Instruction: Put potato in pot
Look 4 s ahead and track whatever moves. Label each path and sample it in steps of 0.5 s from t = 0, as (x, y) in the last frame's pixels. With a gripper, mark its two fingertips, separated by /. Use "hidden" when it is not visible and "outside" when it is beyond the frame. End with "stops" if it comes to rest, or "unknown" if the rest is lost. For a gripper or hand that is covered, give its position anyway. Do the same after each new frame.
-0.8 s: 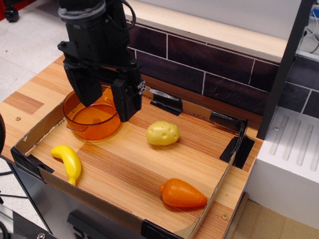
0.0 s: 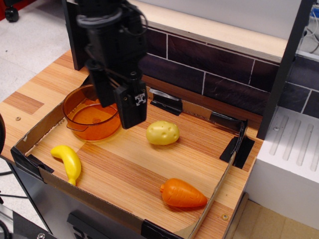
yellow toy potato: (162, 133) (162, 136) (162, 136) (162, 135) (160, 136) (150, 123) (119, 103) (93, 90) (104, 102)
black robot gripper: (108, 103)/(133, 124) (129, 107)/(146, 127) (138, 115)/(155, 137) (147, 120)/(163, 143) (153, 129)/(167, 148) (146, 119)/(162, 136) (115, 99)/(132, 115) (89, 84)/(105, 99) (99, 80)/(117, 95)

